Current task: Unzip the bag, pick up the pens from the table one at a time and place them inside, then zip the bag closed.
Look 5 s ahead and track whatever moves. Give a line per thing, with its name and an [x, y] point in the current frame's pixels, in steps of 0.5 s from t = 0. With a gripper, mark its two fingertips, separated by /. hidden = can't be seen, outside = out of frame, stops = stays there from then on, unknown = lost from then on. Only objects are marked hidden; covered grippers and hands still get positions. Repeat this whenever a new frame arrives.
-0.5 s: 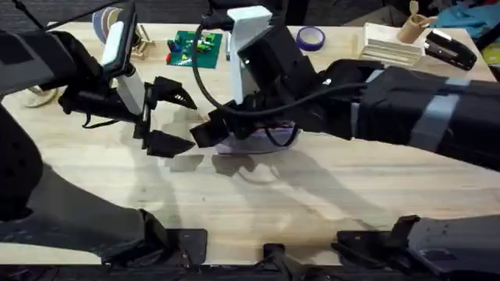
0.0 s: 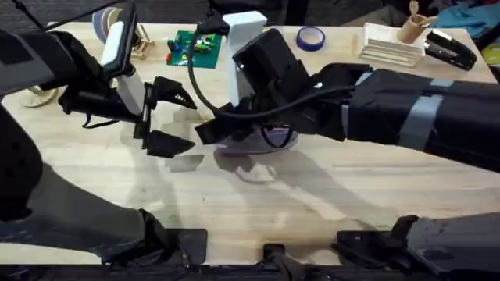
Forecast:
robot's left gripper: [197, 107]/[197, 140] [197, 107]/[197, 140] [197, 107]/[197, 140] [197, 107]/[197, 140] [197, 107]/[197, 140] [197, 107]/[197, 140] [214, 110]/[211, 143] [231, 110]/[227, 142] [233, 126]/[233, 126] stops
robot's right gripper: [205, 130]/[223, 119] [209, 127]/[221, 120] [220, 123]/[220, 123] [221, 123]/[221, 123] [220, 115]/[220, 115] [220, 115]/[220, 115] [220, 115]/[220, 115] [220, 115]/[220, 115] [220, 114]/[220, 114] [233, 105]/[233, 105] [272, 106]/[272, 106]

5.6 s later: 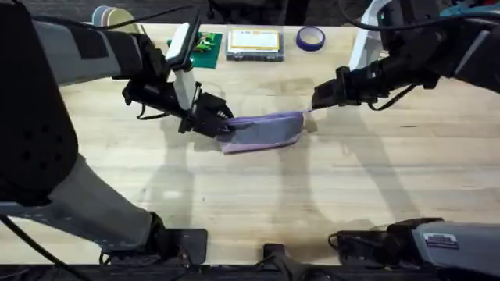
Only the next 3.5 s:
robot's left gripper: [237, 125]/[237, 125] [237, 126]/[237, 126] [236, 126]/[236, 126] [236, 126]/[236, 126] [236, 112]/[233, 142] [236, 111]/[233, 142] [235, 114]/[231, 144] [223, 95]/[217, 126]
robot's right gripper: [316, 102]/[316, 102] [315, 120]/[315, 120] [308, 103]/[335, 104] [314, 102]/[342, 102] [313, 103]/[342, 102] [305, 125]/[332, 109] [310, 136]/[332, 104] [311, 136]/[332, 103]

